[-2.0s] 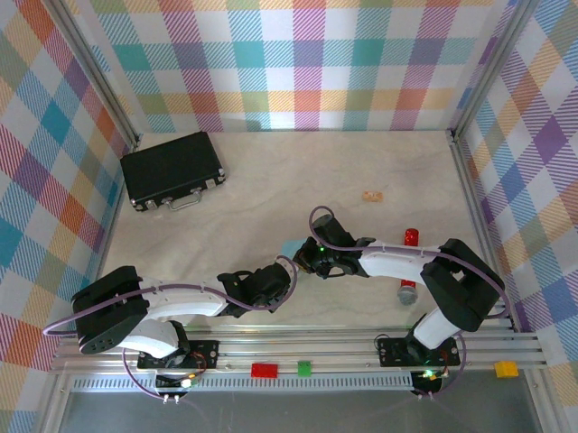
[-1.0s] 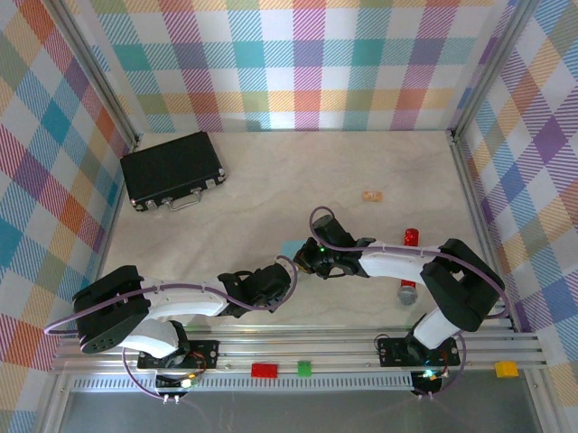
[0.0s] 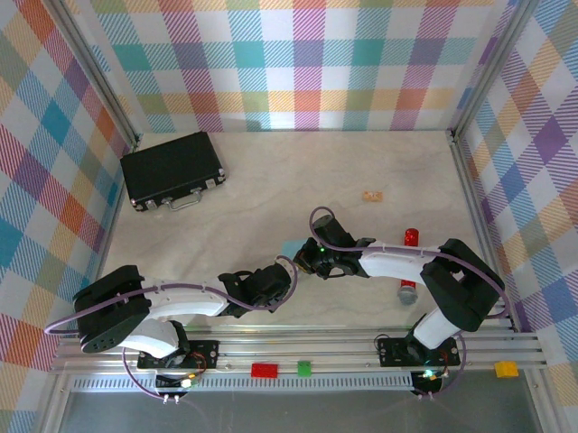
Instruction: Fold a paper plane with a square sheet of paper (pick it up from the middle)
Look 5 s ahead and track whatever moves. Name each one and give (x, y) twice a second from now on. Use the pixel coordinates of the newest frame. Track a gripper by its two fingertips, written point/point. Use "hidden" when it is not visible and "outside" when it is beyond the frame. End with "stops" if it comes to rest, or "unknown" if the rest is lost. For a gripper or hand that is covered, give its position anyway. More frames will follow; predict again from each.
light blue paper: (294, 258) (294, 258) (297, 262) (304, 259) (309, 260) (315, 263) (317, 264) (305, 258) stops
robot's left gripper: (277, 282)/(280, 286) (278, 283)/(279, 285) (281, 285)/(281, 285) (289, 284)/(289, 284) (300, 283)/(300, 283) (303, 286)/(303, 286) (303, 285)/(304, 285) (296, 281)/(296, 281) stops
robot's right gripper: (294, 263)/(295, 263) (294, 263)/(295, 263) (301, 255)/(311, 265) (329, 264)/(337, 271) (319, 265)/(323, 267) (333, 273)/(334, 273) (330, 271)/(331, 272) (319, 264)/(320, 265) (306, 257)/(306, 257) stops

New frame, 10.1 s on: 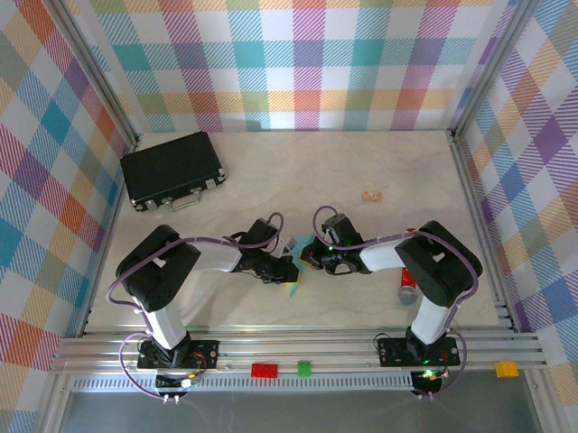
robot's left gripper: (299, 281)/(299, 281) (297, 283)/(297, 283) (302, 279)/(302, 279) (295, 296)/(295, 296) (292, 298)/(292, 298) (303, 272)/(303, 272) (300, 280)/(300, 280) (299, 283)/(300, 283) stops
robot's right gripper: (301, 259)/(301, 260) (301, 259)/(302, 259) (302, 259)/(302, 259) (302, 259)/(302, 259) (302, 259)/(302, 259) (302, 259)/(302, 259) (305, 262)/(305, 262) (298, 262)/(298, 262) (308, 257)/(308, 257) (322, 242)/(323, 243) (320, 226)/(320, 226)

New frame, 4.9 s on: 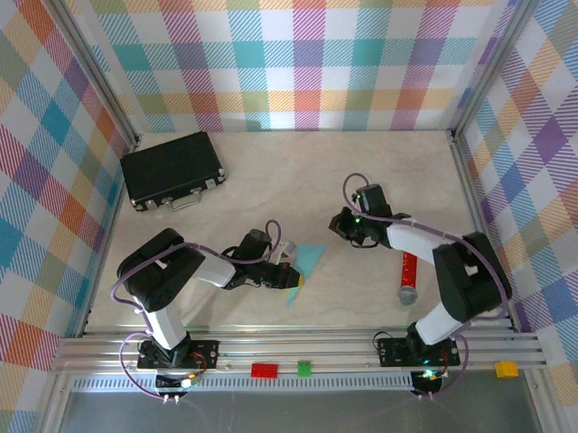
robot's left gripper: (301, 286)/(301, 286) (302, 284)/(302, 284) (304, 275)/(306, 275) (300, 282)/(302, 282) (280, 304)/(283, 305) (298, 286)/(301, 286) (291, 302)/(292, 302) (288, 277)/(290, 277) (271, 273)/(276, 273) (289, 268)/(294, 267) (293, 268)/(297, 267)
robot's right gripper: (329, 228)/(329, 228) (309, 258)/(309, 259) (309, 259)/(309, 259) (309, 259)/(310, 259) (310, 259)/(310, 259) (311, 258)/(311, 258) (312, 259)/(312, 259) (313, 249)/(316, 250) (336, 262)/(339, 264) (325, 270)/(327, 271) (315, 273)/(317, 274)

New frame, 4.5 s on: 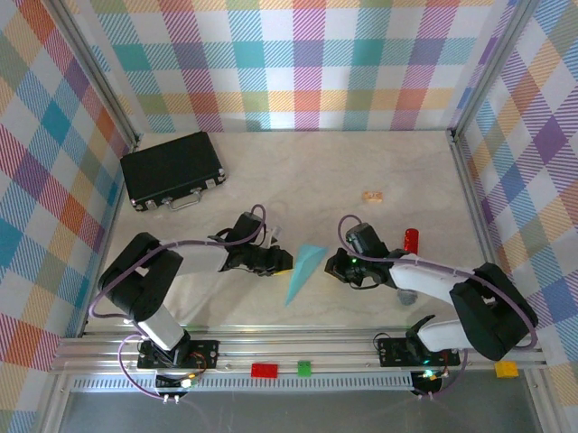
light blue paper: (305, 267) (300, 260) (294, 252) (288, 248) (276, 255) (275, 259) (275, 259) (275, 260) (276, 260) (274, 260) (271, 258)
robot's left gripper: (289, 268)/(294, 267) (293, 269)/(297, 267) (298, 267)/(298, 267) (278, 252)/(278, 252) (269, 258)/(270, 258) (261, 261)/(271, 260) (263, 267)/(273, 266) (267, 271)/(275, 270) (270, 274)/(274, 274) (272, 275)/(272, 275) (266, 266)/(267, 266)
robot's right gripper: (325, 270)/(327, 271) (315, 273)/(317, 274) (315, 273)/(319, 275) (299, 258)/(309, 264) (281, 262)/(283, 263) (281, 265)/(281, 266) (281, 267)/(282, 267) (281, 267)/(282, 267) (281, 267)/(282, 267) (283, 260)/(292, 266) (318, 268)/(332, 276)

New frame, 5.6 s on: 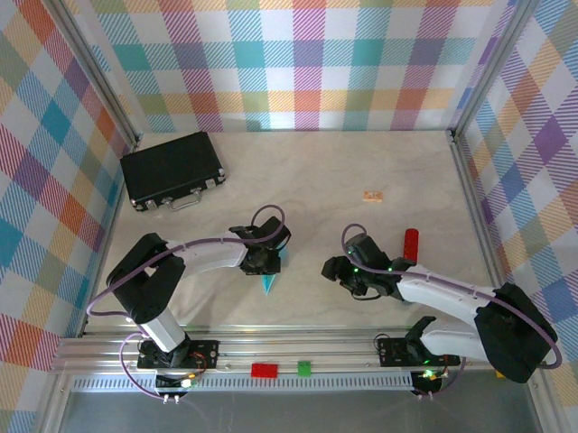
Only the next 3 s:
robot's left gripper: (265, 267)/(270, 267) (265, 268)/(276, 268) (262, 268)/(278, 267) (246, 248)/(270, 244) (167, 229)/(200, 221) (181, 220)/(211, 217) (180, 215)/(210, 211)
robot's right gripper: (325, 272)/(340, 281) (325, 273)/(341, 282) (335, 265)/(353, 276) (359, 239)/(385, 246) (388, 227)/(416, 228) (379, 214)/(408, 213) (380, 209)/(410, 209)

